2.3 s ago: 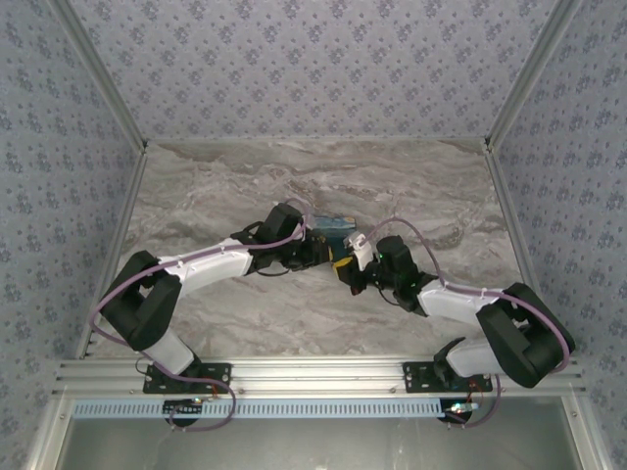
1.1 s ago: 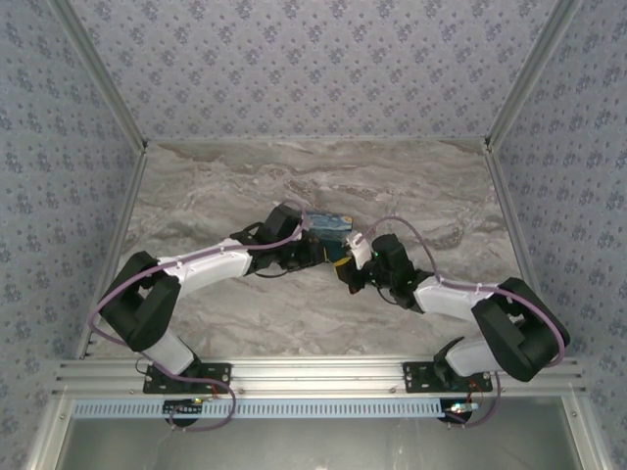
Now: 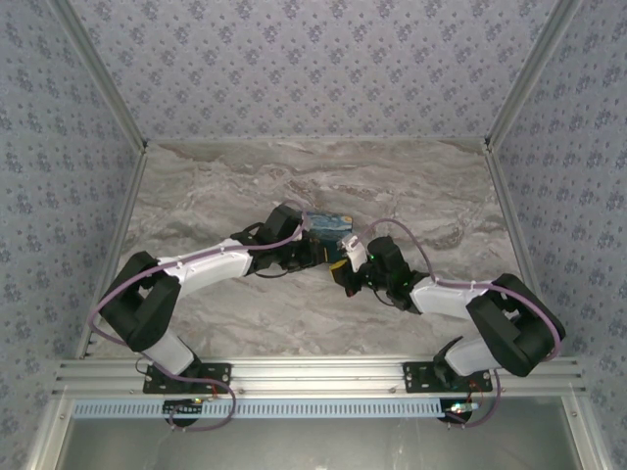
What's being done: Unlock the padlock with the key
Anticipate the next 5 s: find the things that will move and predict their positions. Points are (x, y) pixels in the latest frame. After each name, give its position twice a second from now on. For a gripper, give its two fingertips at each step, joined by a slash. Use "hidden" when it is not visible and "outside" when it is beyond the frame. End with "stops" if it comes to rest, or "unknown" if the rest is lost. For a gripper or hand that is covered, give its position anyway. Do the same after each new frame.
robot's left gripper: (319, 261)/(324, 259) (319, 260)/(324, 258) (321, 258)/(327, 256) (322, 258)/(327, 256) (322, 259)/(328, 257) (322, 259)/(328, 257) (322, 259)/(328, 257) (323, 259)/(328, 257) (324, 259)/(329, 257) (327, 253)/(332, 251) (319, 254)/(332, 248)
robot's right gripper: (330, 270)/(331, 270) (332, 268)/(333, 268) (331, 267)/(332, 267) (336, 264)/(337, 264) (335, 265)/(335, 264) (334, 270)/(334, 270) (334, 269)/(335, 269) (335, 267)/(335, 267) (333, 265)/(333, 265) (334, 256)/(334, 256) (334, 264)/(335, 264)

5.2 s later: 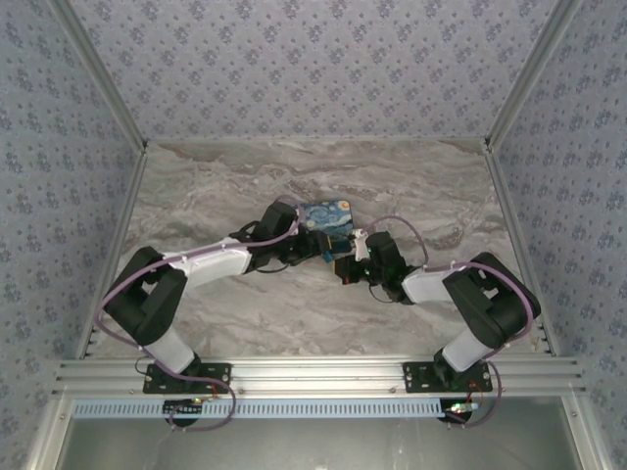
robot's left gripper: (314, 253)/(328, 247) (301, 264)/(313, 256) (309, 259)/(318, 250) (312, 262)/(319, 254) (317, 257)/(323, 250) (322, 255)/(326, 251) (326, 254)/(328, 253) (328, 255)/(329, 253) (323, 254)/(323, 253) stops
robot's right gripper: (334, 264)/(334, 264) (327, 265)/(327, 265) (324, 266)/(324, 266) (323, 266)/(324, 266) (323, 265)/(323, 265) (325, 262)/(325, 262) (327, 261)/(331, 264) (343, 260)/(359, 259) (340, 290)/(359, 276) (342, 289)/(360, 273) (337, 281)/(353, 265)

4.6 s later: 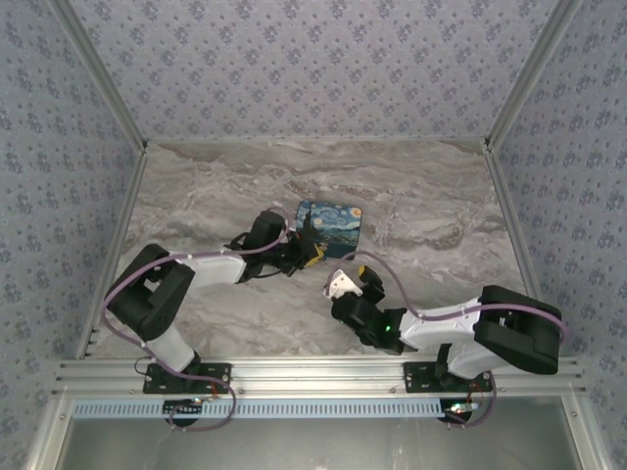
robot's left gripper: (319, 256)/(320, 255) (322, 255)/(322, 255) (324, 256)/(324, 256) (324, 256)/(324, 256) (325, 252)/(325, 252) (327, 250)/(327, 250) (327, 252)/(327, 252) (318, 258)/(318, 258) (314, 271)/(314, 271) (322, 270)/(323, 270) (324, 271)/(332, 272)
robot's right gripper: (343, 284)/(361, 269) (335, 279)/(349, 264) (330, 269)/(342, 256) (327, 262)/(336, 253) (329, 257)/(330, 255) (332, 256)/(332, 255) (331, 262)/(339, 255) (331, 273)/(350, 256) (350, 256)/(375, 245) (369, 252)/(398, 249) (380, 256)/(409, 256)

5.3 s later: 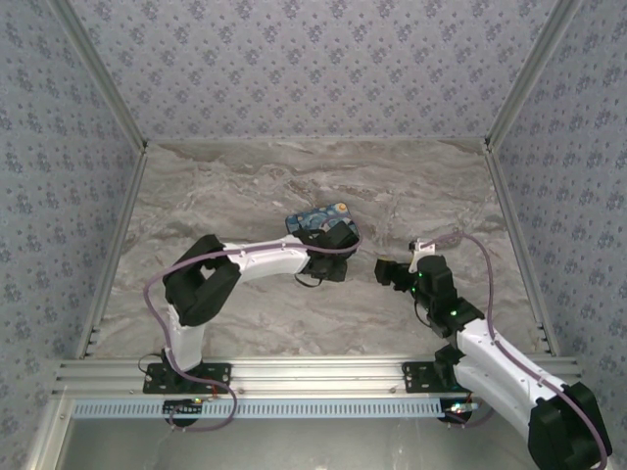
robot's left gripper: (327, 271)/(338, 272) (316, 246)/(337, 248) (253, 224)/(284, 215) (273, 228)/(298, 220) (280, 233)/(301, 226) (269, 245)/(290, 237) (261, 238)/(285, 230) (266, 249)/(291, 241) (266, 250)/(291, 242) (265, 249)/(290, 240) (259, 246)/(285, 238)
robot's right gripper: (381, 260)/(409, 261) (377, 261)/(404, 264) (365, 241)/(387, 248) (354, 226)/(375, 234) (328, 223)/(348, 225) (339, 210)/(364, 207) (334, 263)/(357, 254) (327, 272)/(346, 263) (328, 274)/(344, 267) (333, 274)/(341, 270) (336, 277)/(340, 275)

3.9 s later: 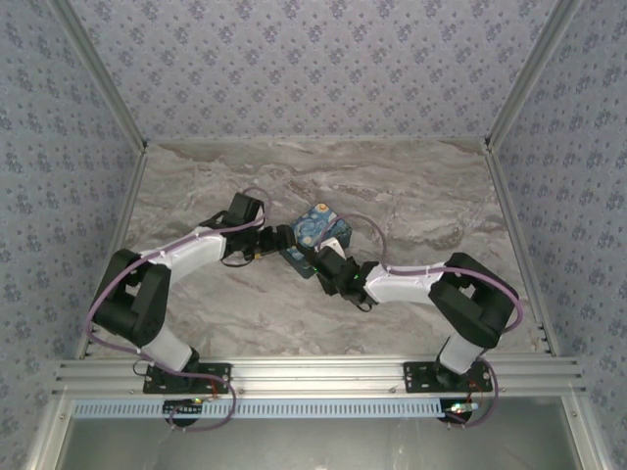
small blue padlock: hidden hidden hidden (334, 265) (331, 262) (328, 258) (327, 258) (326, 257) (333, 254) (342, 251) (351, 261)
small silver key: hidden hidden hidden (336, 275) (330, 271) (324, 267) (323, 266) (322, 266) (328, 263) (337, 260) (347, 272)
robot's left gripper: (266, 250)/(291, 242) (265, 249)/(290, 241) (260, 247)/(286, 239) (270, 242)/(298, 239) (267, 249)/(295, 246) (267, 249)/(295, 246) (267, 249)/(295, 246) (267, 249)/(295, 246) (266, 248)/(294, 245) (265, 248)/(294, 245) (254, 242)/(282, 237)
robot's right gripper: (327, 275)/(344, 267) (332, 274)/(342, 269) (335, 277)/(339, 274) (337, 277)/(339, 276) (336, 278)/(341, 276) (329, 271)/(338, 269) (327, 261)/(336, 260) (329, 257)/(332, 257) (334, 253)/(335, 253) (343, 247)/(344, 247) (355, 262)/(356, 262)

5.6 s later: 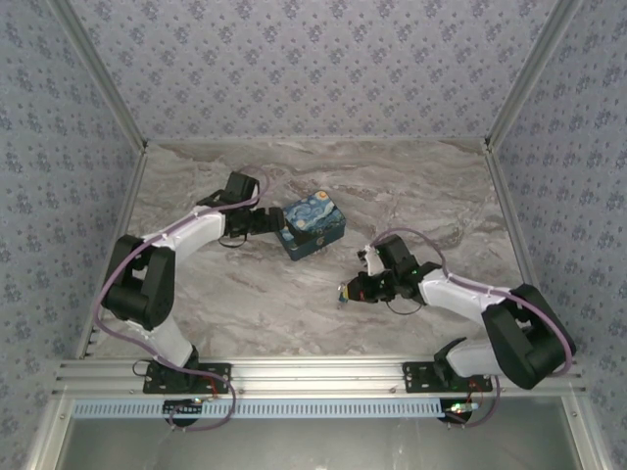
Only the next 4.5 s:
robot's left gripper: (249, 228)/(278, 223) (236, 213)/(268, 208) (202, 221)/(237, 216) (177, 234)/(215, 229) (172, 237)/(209, 233) (173, 238)/(209, 233) (187, 231)/(222, 229) (190, 231)/(223, 232) (185, 230)/(219, 230) (184, 226)/(217, 225)
robot's right gripper: (346, 295)/(347, 295) (343, 288)/(348, 290) (363, 256)/(376, 258) (419, 225)/(449, 237) (426, 238)/(459, 245) (424, 229)/(457, 233) (419, 223)/(452, 225) stops

